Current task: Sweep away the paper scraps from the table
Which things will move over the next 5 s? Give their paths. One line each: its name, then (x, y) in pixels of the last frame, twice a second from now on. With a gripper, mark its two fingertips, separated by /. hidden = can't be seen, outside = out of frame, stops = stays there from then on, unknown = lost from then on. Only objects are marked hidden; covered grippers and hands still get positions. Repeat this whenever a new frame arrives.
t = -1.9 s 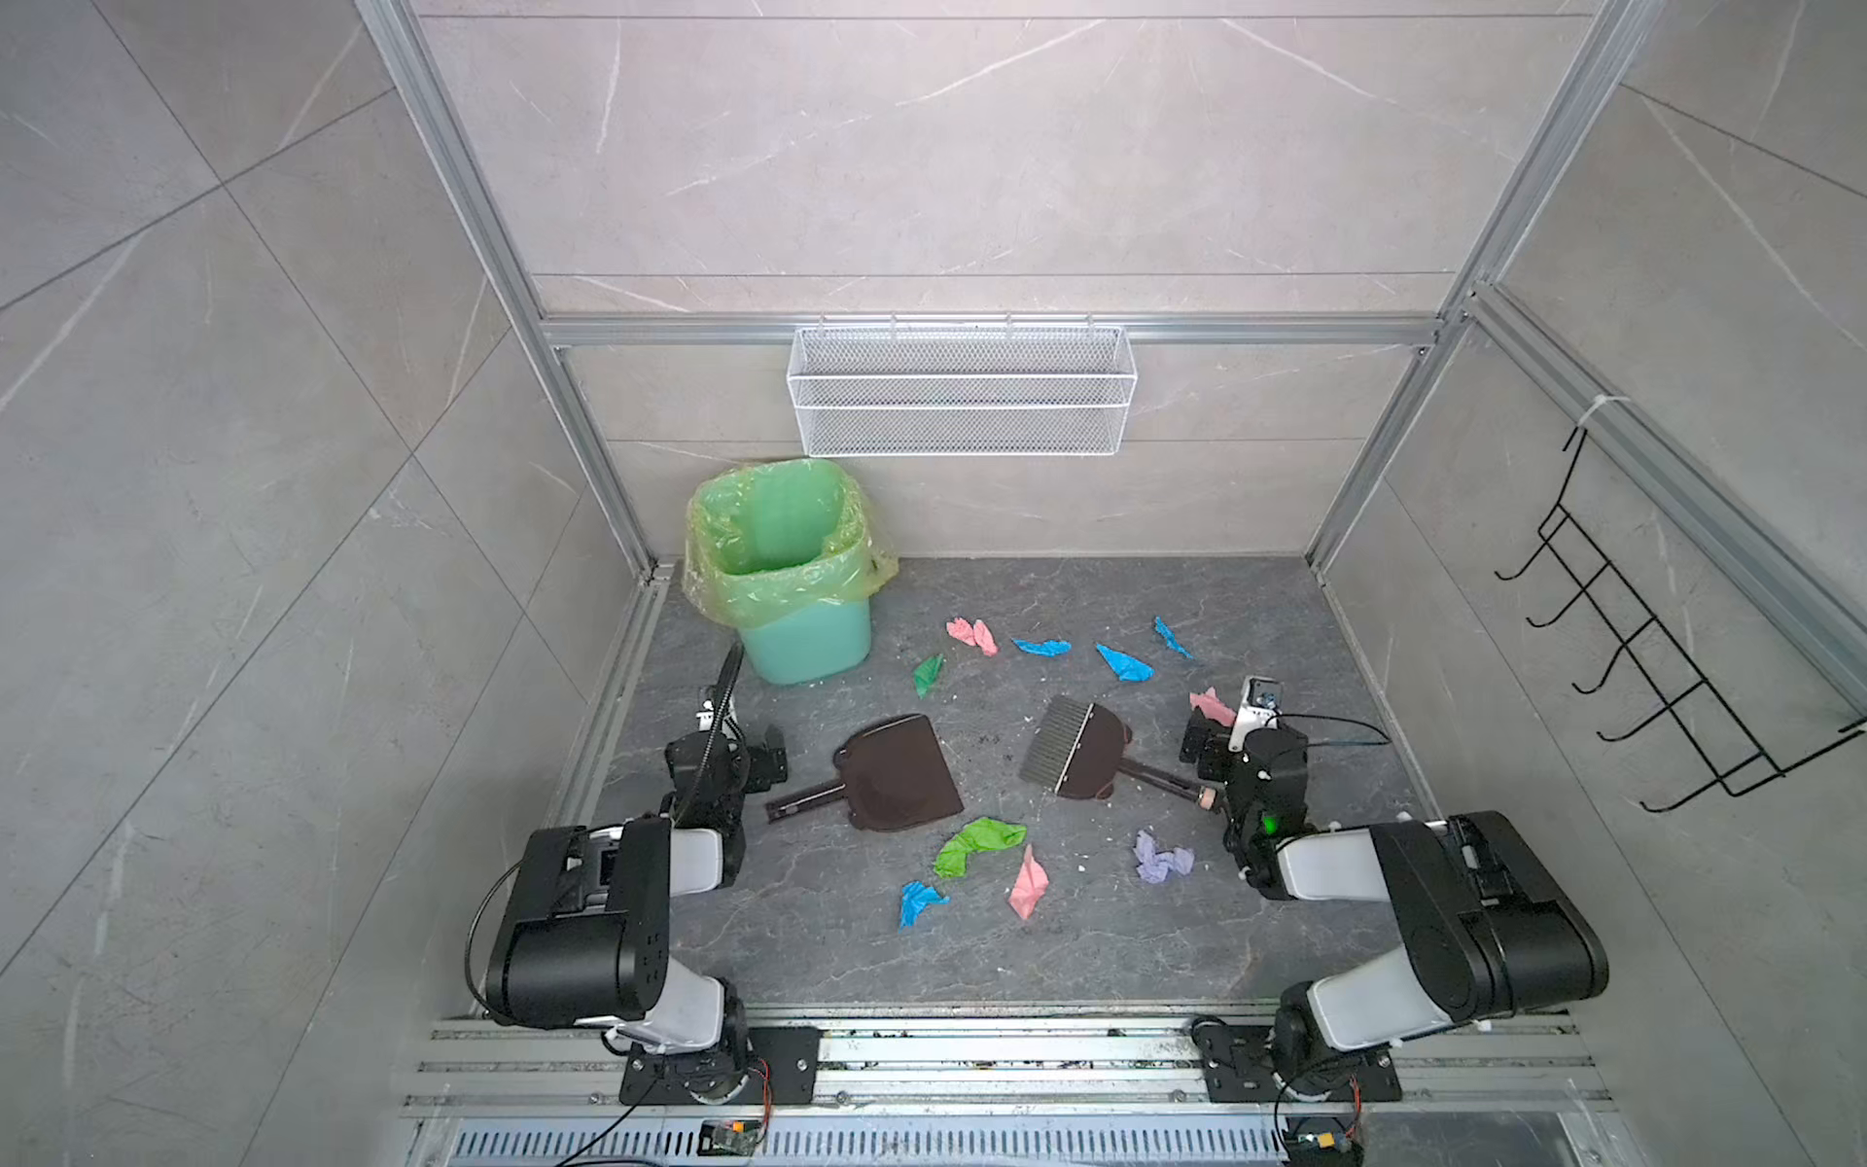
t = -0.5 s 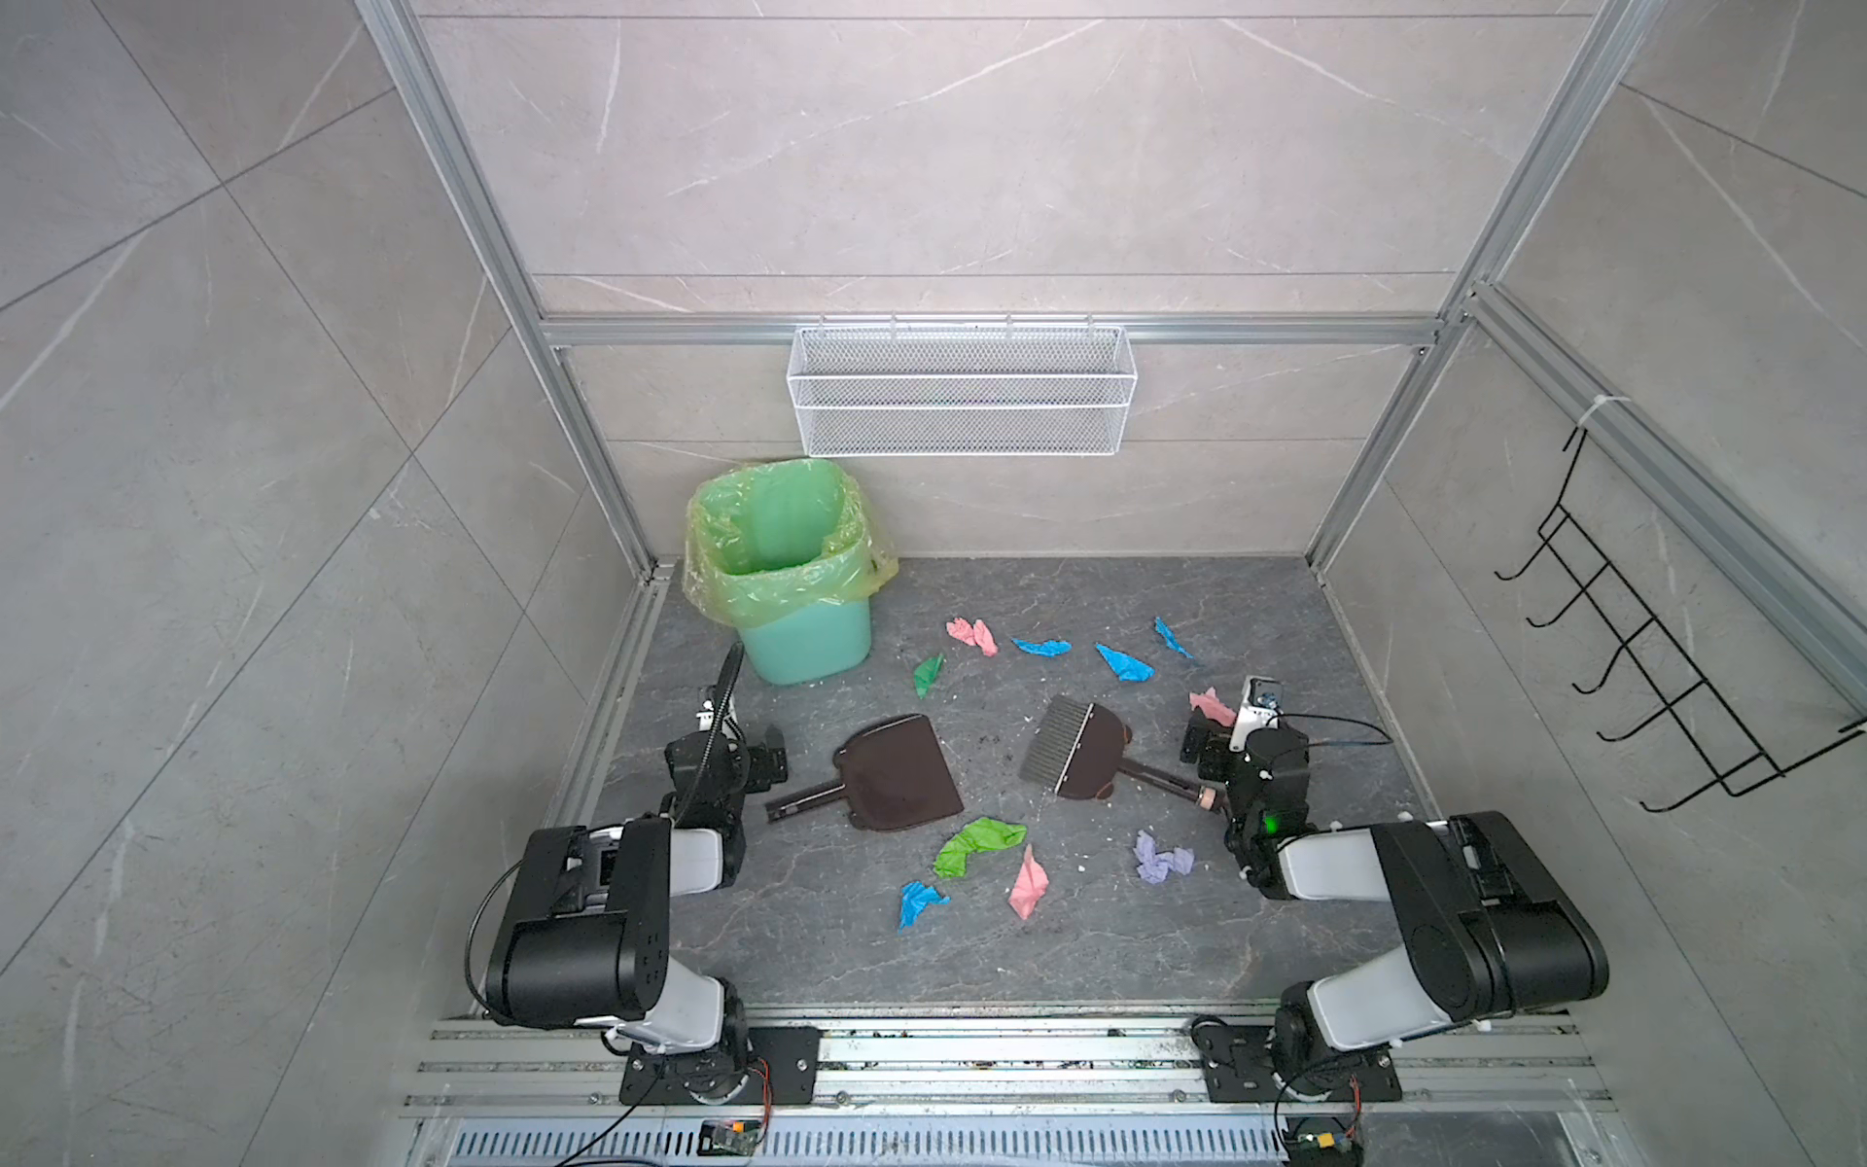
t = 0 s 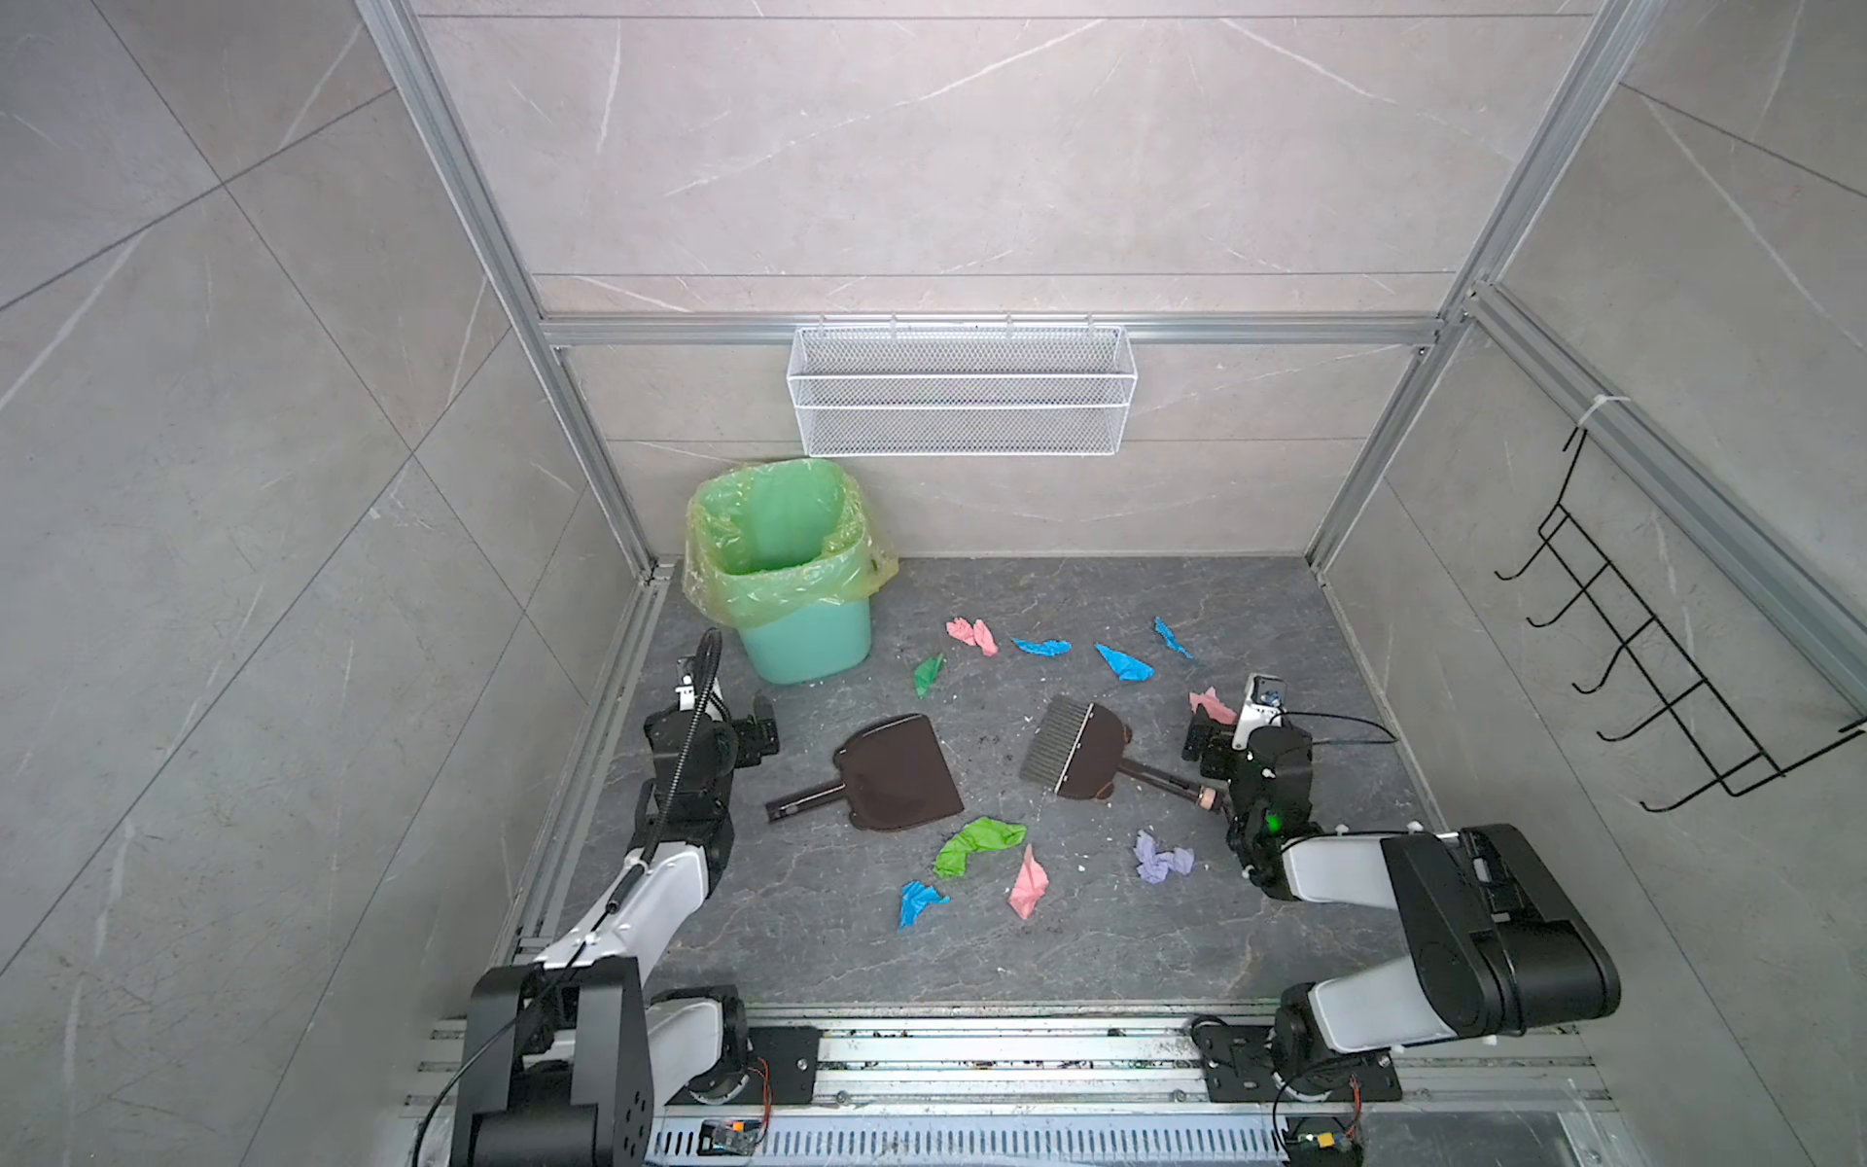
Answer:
brown hand brush: (1103, 756) (1103, 756) (1103, 756) (1103, 756) (1103, 756) (1103, 756) (1097, 761) (1088, 777) (1077, 778) (1056, 765) (1059, 738)
robot's left gripper: (683, 705)/(759, 695) (764, 665)/(835, 677) (925, 665)/(967, 705) (1062, 685)/(1081, 718) (1122, 743)/(1132, 769) (1132, 748)/(1143, 778) (1138, 760)/(1147, 789) (1123, 760)/(1129, 779) (1106, 753)/(1111, 766) (1094, 750)/(1099, 762) (1093, 712)/(1098, 724)
robot's right gripper: (1199, 709)/(1272, 719) (1219, 660)/(1296, 677) (1232, 681)/(1311, 705) (1258, 687)/(1344, 713) (1282, 684)/(1373, 713) (1288, 684)/(1379, 714) (1288, 684)/(1380, 714) (1284, 686)/(1375, 715) (1273, 690)/(1363, 717) (1237, 709)/(1319, 731) (1200, 703)/(1259, 729)

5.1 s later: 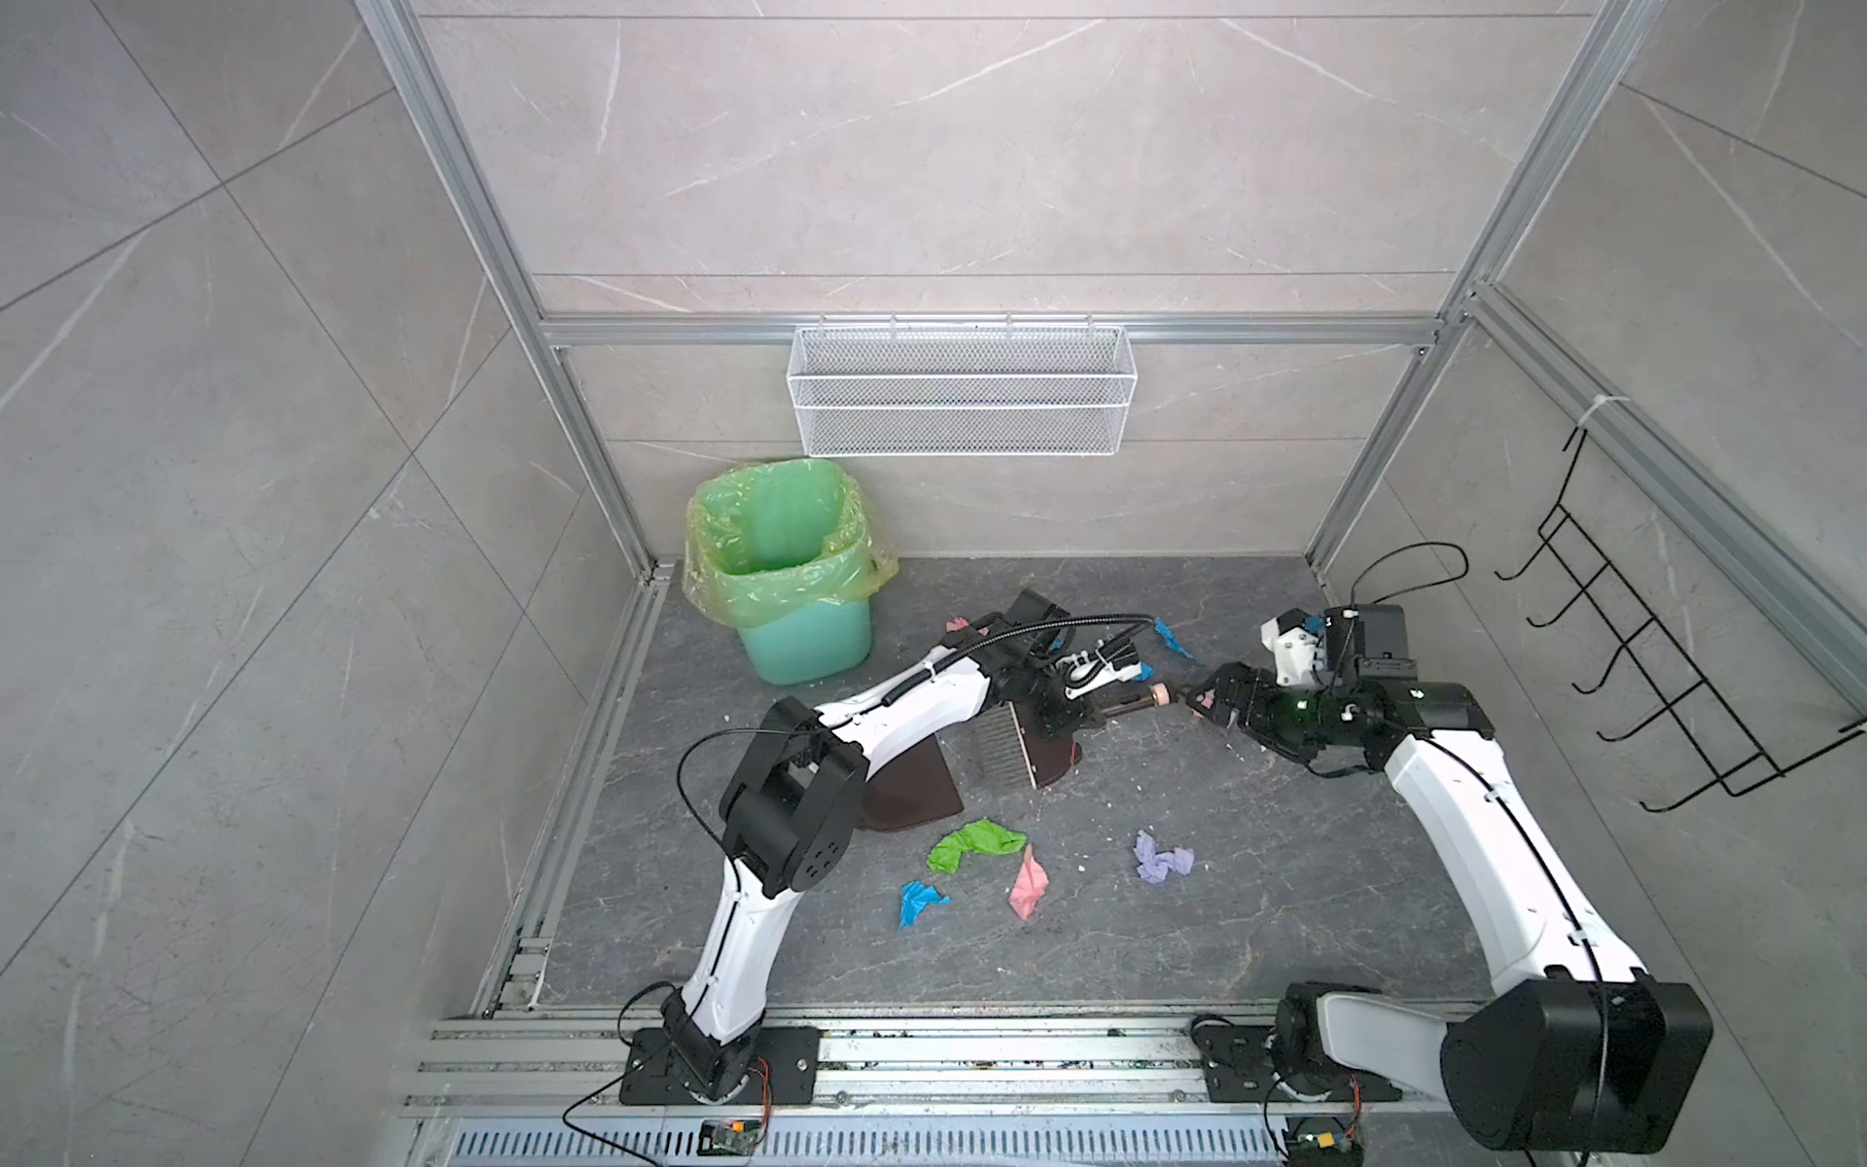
brown hand brush: (1062, 729) (1039, 729) (1027, 747) (1022, 757) (1021, 766) (1017, 773) (1015, 774) (1027, 756) (1071, 694) stops
robot's left gripper: (1096, 709)/(1101, 721) (1086, 707)/(1089, 720) (1085, 723)/(1088, 736) (1076, 735)/(1078, 749) (1073, 745)/(1074, 760) (1069, 747)/(1070, 763) (1060, 733)/(1065, 768) (1005, 717)/(1017, 764) (858, 758)/(882, 795) (812, 778)/(837, 807) (809, 786)/(831, 815)
robot's right gripper: (1189, 700)/(1241, 726) (1163, 701)/(1197, 724) (1130, 708)/(1150, 727) (1106, 717)/(1121, 732) (1103, 728)/(1113, 738) (1093, 738)/(1103, 746) (1087, 742)/(1093, 746) (1097, 725)/(1106, 728) (1129, 695)/(1140, 697) stops

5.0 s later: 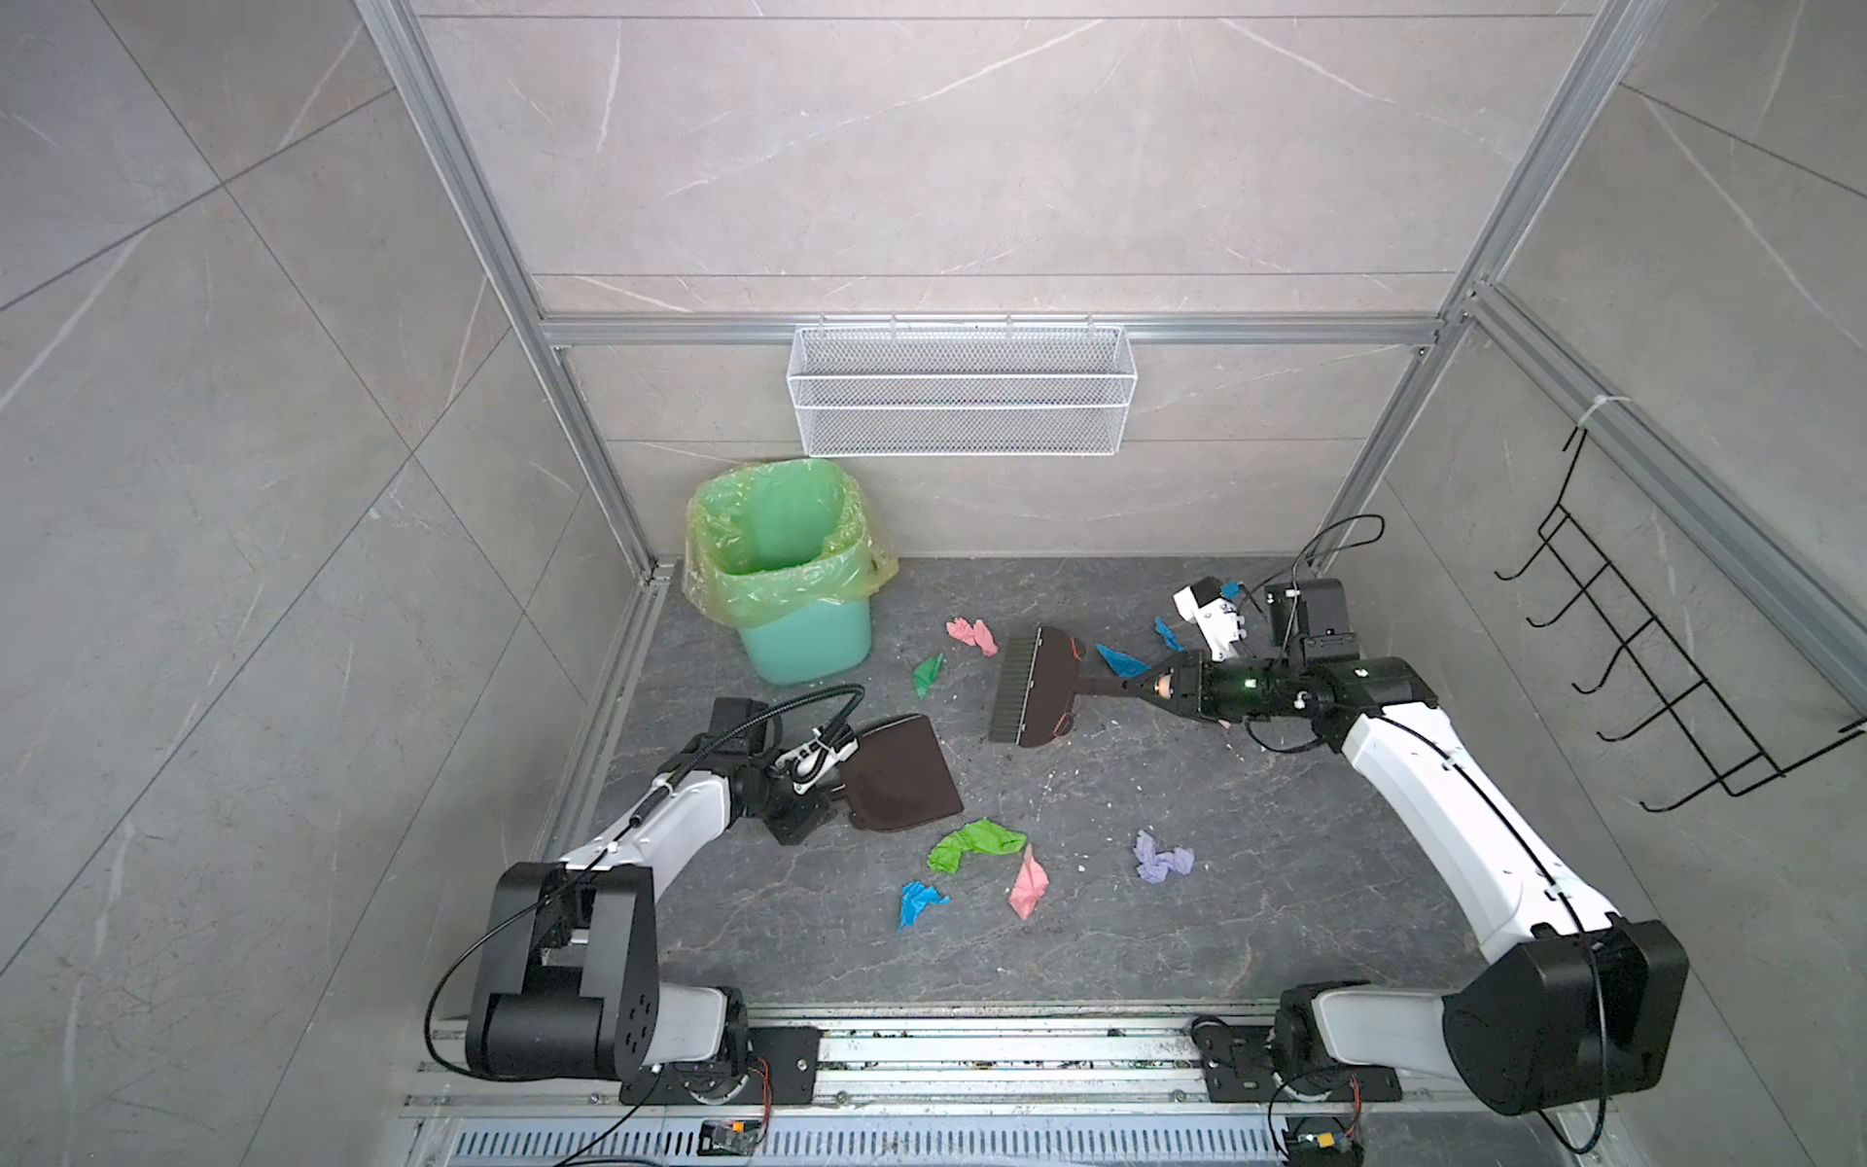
brown hand brush: (1065, 686) (1065, 686) (1064, 684) (1062, 683) (1062, 683) (1064, 683) (1079, 683) (1130, 678) (1214, 665) (1240, 667) (1277, 660)
brown dustpan: (884, 776) (884, 773) (885, 773) (886, 773) (887, 772) (887, 767) (890, 761) (921, 761) (960, 753) (980, 743) (996, 733)
robot's left gripper: (809, 786)/(831, 815) (809, 798)/(826, 821) (814, 799)/(824, 814) (810, 789)/(826, 813) (798, 789)/(818, 814) (806, 791)/(819, 808) (816, 799)/(825, 813) (835, 790)/(843, 806) (875, 772)/(881, 789) (900, 759)/(906, 777) (915, 751)/(921, 768)
robot's right gripper: (1129, 687)/(1138, 689) (1129, 686)/(1139, 689) (1128, 683)/(1137, 686) (1128, 681)/(1137, 684) (1127, 684)/(1137, 687) (1127, 686)/(1137, 688) (1137, 686)/(1148, 689) (1174, 682)/(1189, 685) (1232, 667)/(1251, 669) (1252, 670)/(1271, 672) (1282, 660)/(1302, 660)

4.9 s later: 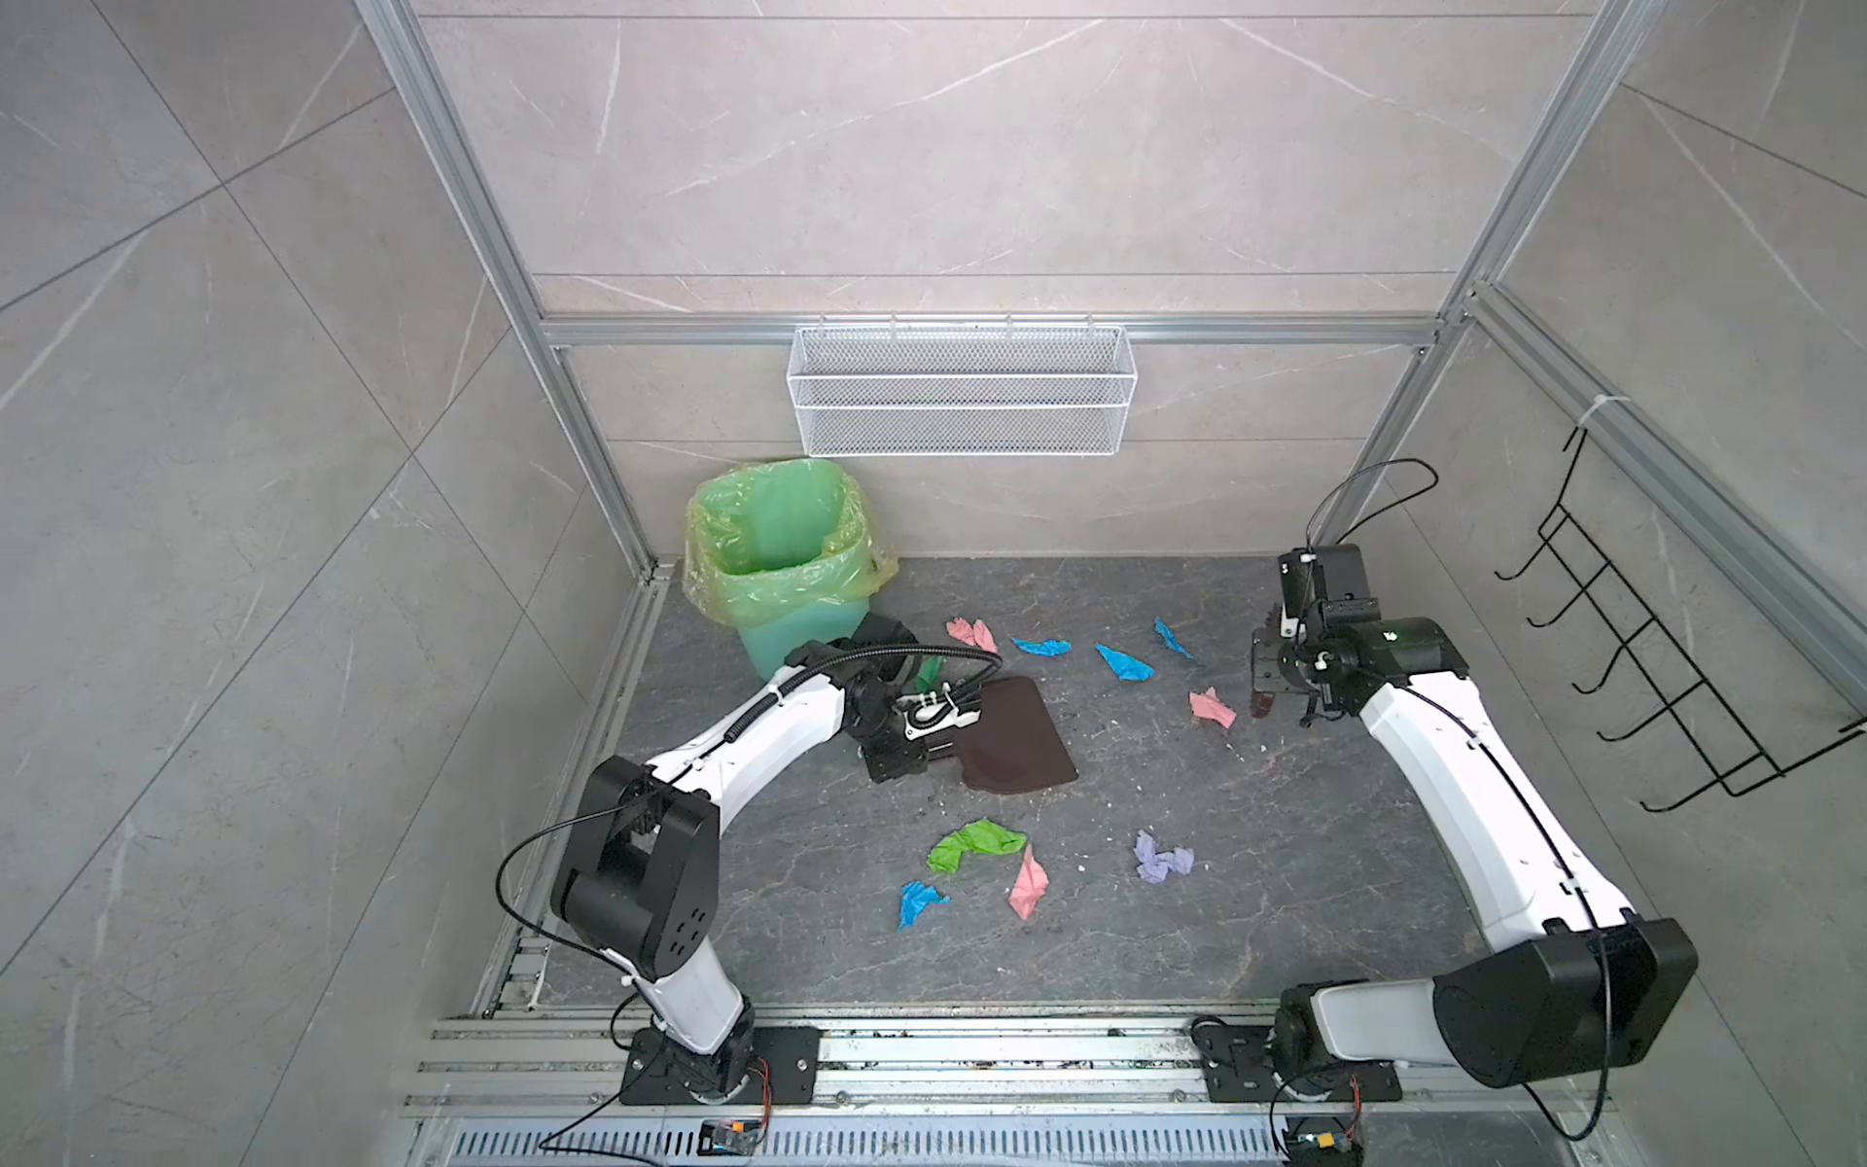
brown hand brush: (1278, 659) (1275, 662) (1271, 669) (1253, 681) (1224, 704) (1163, 723) (1102, 741) (1155, 721) (1226, 748) (1238, 793) (1185, 785)
brown dustpan: (995, 735) (1001, 721) (1014, 744) (1004, 747) (1006, 750) (1006, 750) (1006, 750) (1008, 755) (1012, 763) (1015, 773) (1015, 784)
pink paper scrap: (1211, 706) (1211, 706) (1211, 706) (1210, 706) (1197, 713) (1116, 734) (1035, 756) (1026, 764) (1031, 771) (1036, 781) (1036, 790)
robot's right gripper: (1281, 661)/(1301, 662) (1278, 658)/(1298, 657) (1270, 661)/(1289, 657) (1257, 670)/(1274, 663) (1224, 692)/(1238, 681) (1177, 713)/(1189, 701) (1115, 729)/(1127, 719) (1143, 705)/(1158, 696) (1262, 728)/(1283, 722) (1263, 806)/(1284, 804) (1202, 795)/(1221, 796)

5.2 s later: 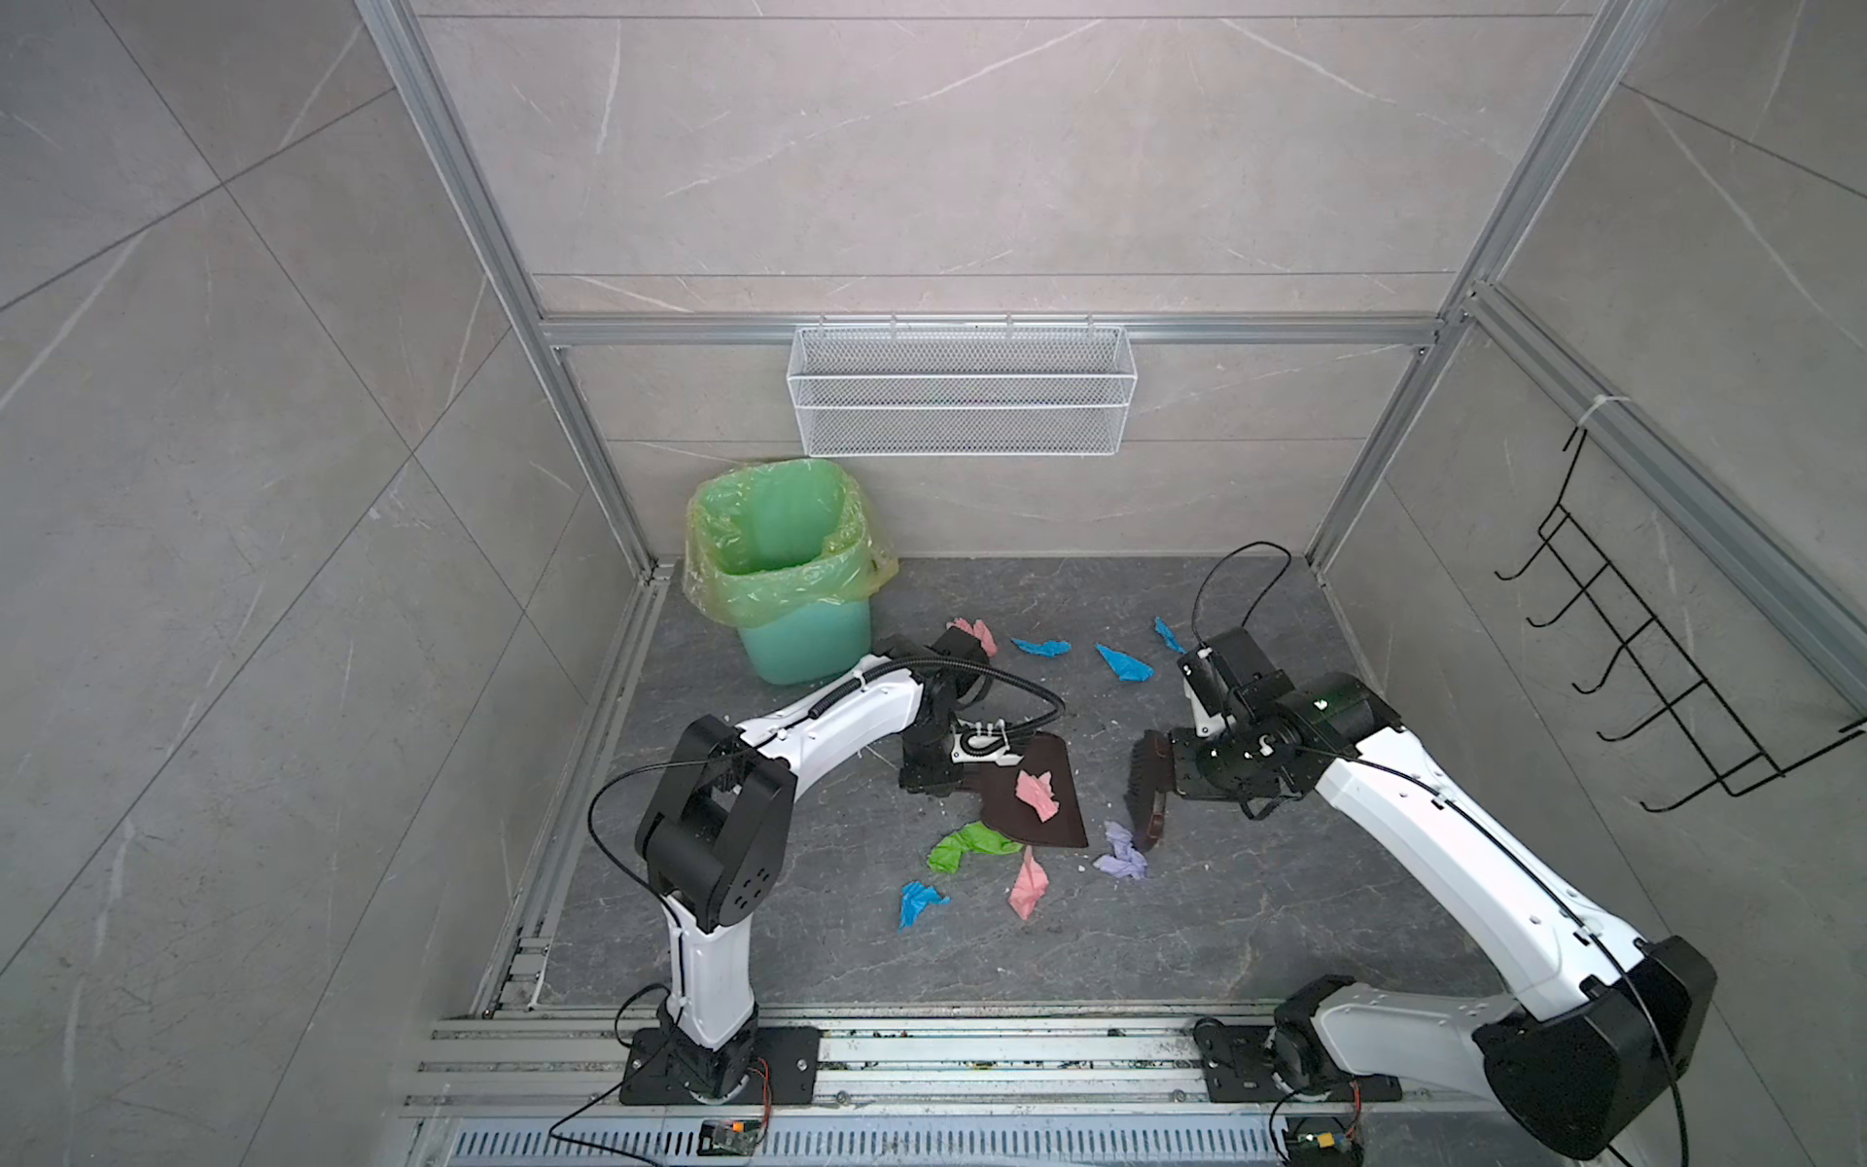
brown hand brush: (1167, 782) (1159, 772) (1214, 791) (1172, 830) (1145, 791) (1176, 730) (1169, 741) (1149, 771) (1144, 759) (1196, 715) (1206, 703)
brown dustpan: (1015, 788) (1018, 789) (1018, 791) (1021, 791) (1026, 793) (1041, 782) (1043, 780) (1042, 782) (1045, 777) (1055, 764) (1050, 719)
pink paper scrap: (1036, 794) (1039, 797) (1039, 799) (1039, 799) (1039, 799) (1053, 788) (1055, 786) (1054, 787) (1051, 783) (1055, 772) (1048, 722)
purple paper scrap: (1120, 852) (1109, 852) (1109, 852) (1096, 842) (1075, 817) (1110, 799) (1111, 796) (1100, 796) (1080, 791) (1082, 784) (1078, 736)
robot's left gripper: (941, 776)/(943, 794) (941, 779)/(942, 796) (941, 781)/(942, 799) (941, 782)/(942, 799) (947, 784)/(949, 801) (963, 781)/(966, 799) (967, 781)/(971, 798) (962, 784)/(966, 802) (960, 789)/(964, 806) (973, 781)/(978, 798) (969, 740)/(976, 757)
robot's right gripper: (1178, 780)/(1198, 781) (1163, 746)/(1182, 747) (1219, 780)/(1240, 777) (1184, 836)/(1205, 835) (1148, 776)/(1167, 777) (1184, 738)/(1205, 737) (1220, 714)/(1242, 711) (1163, 776)/(1182, 770) (1123, 769)/(1139, 762) (1185, 727)/(1205, 721) (1212, 713)/(1232, 710)

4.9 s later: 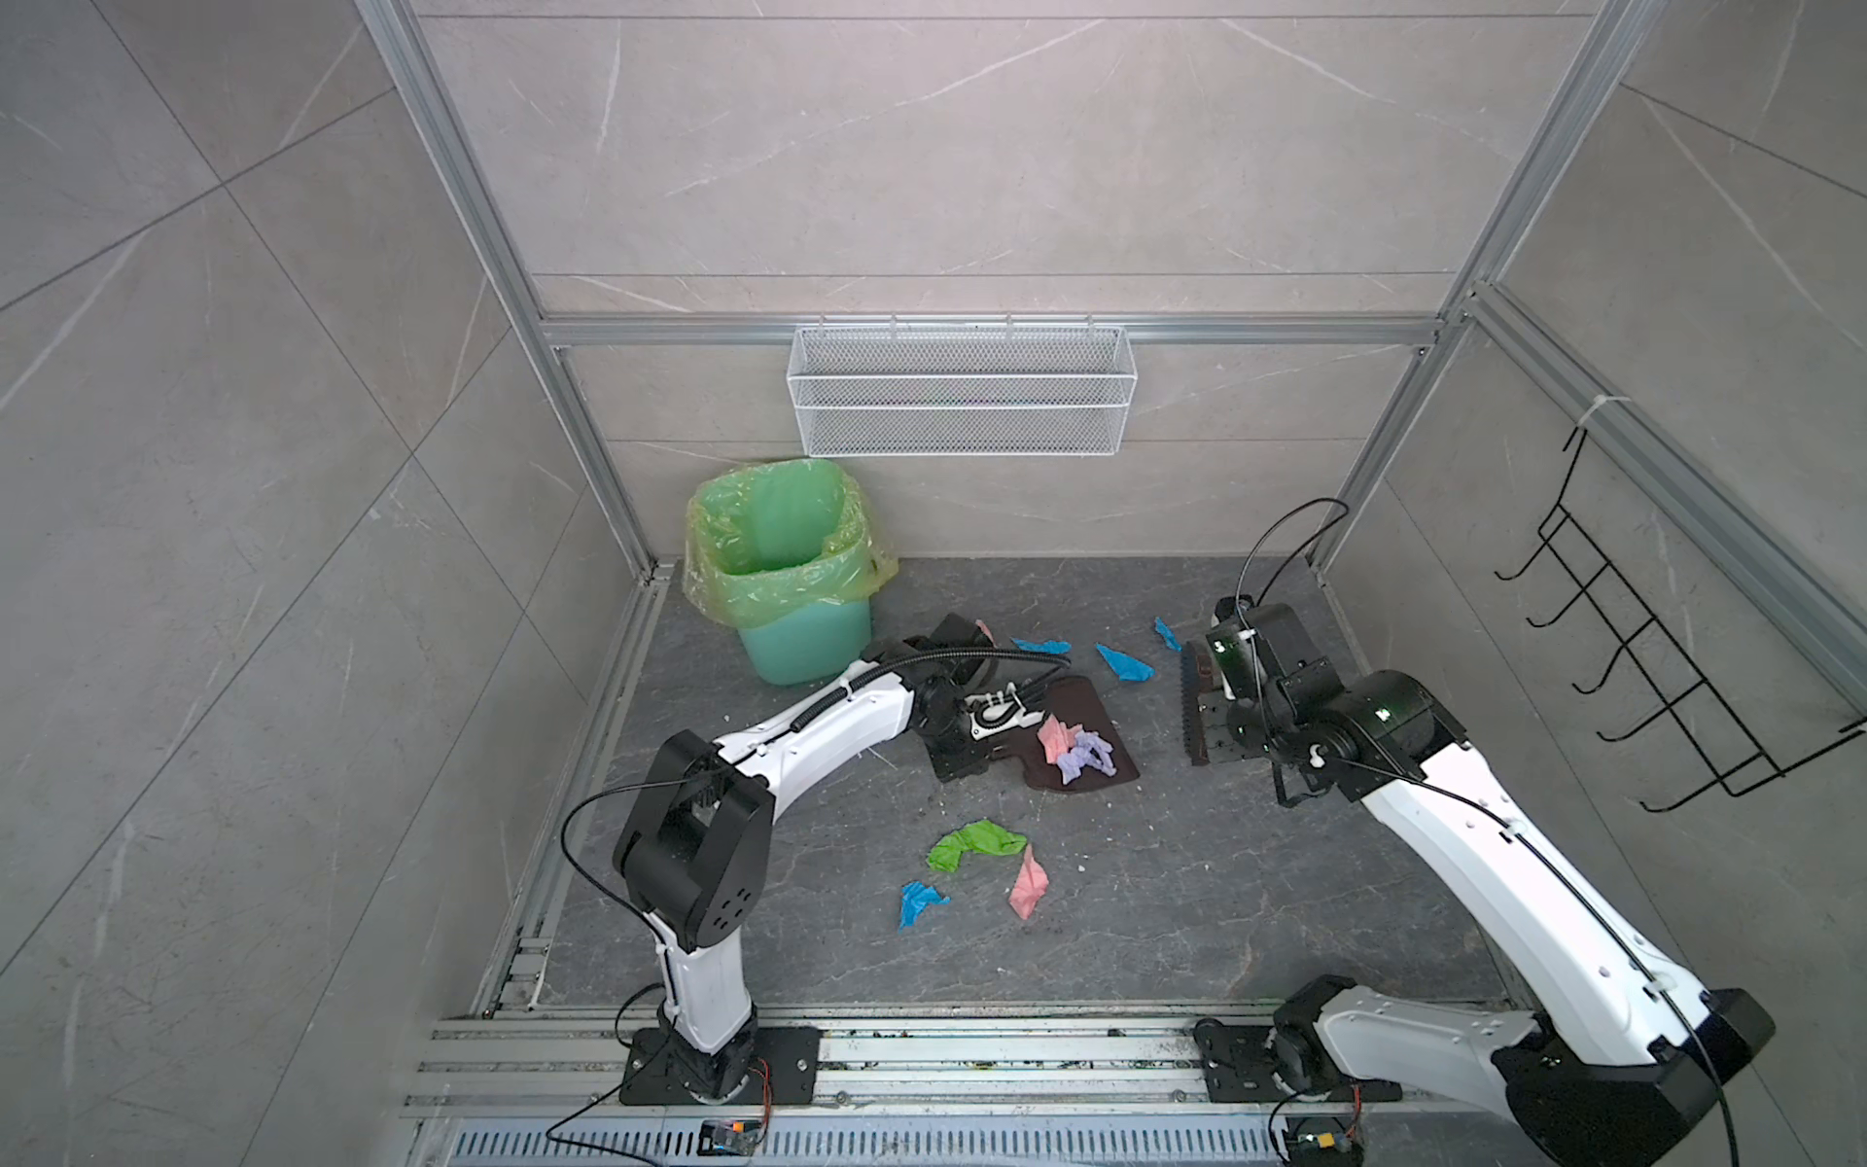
brown hand brush: (1214, 703) (1176, 703) (1147, 703) (1130, 710) (1117, 712) (1111, 714) (1111, 719) (1111, 721) (1111, 721) (1068, 737) (1015, 759)
brown dustpan: (1059, 735) (1015, 656) (919, 563) (849, 538) (773, 535) (746, 518) (736, 497) (735, 479) (726, 473) (747, 460) (799, 487)
pink paper scrap: (1056, 738) (1015, 659) (922, 566) (844, 536) (766, 529) (743, 516) (751, 513) (770, 516) hidden hidden hidden
purple paper scrap: (1085, 753) (1050, 668) (963, 569) (885, 537) (805, 527) (777, 516) (780, 522) (802, 540) hidden hidden hidden
robot's left gripper: (973, 751)/(980, 768) (934, 690)/(945, 705) (852, 618)/(868, 630) (780, 593)/(799, 602) (707, 598)/(728, 605) (673, 567)/(694, 576) (651, 543)/(667, 559) (652, 496)/(661, 516) (641, 489)/(648, 510) (658, 511)/(674, 529) (749, 587)/(768, 601)
robot's right gripper: (1219, 712)/(1239, 709) (1181, 707)/(1199, 704) (1155, 705)/(1173, 702) (1140, 709)/(1157, 706) (1128, 710)/(1145, 707) (1127, 715)/(1144, 712) (1128, 716)/(1144, 713) (1131, 721)/(1147, 718) (1131, 720)/(1147, 717) (1108, 733)/(1122, 729) (1037, 787)/(1046, 779)

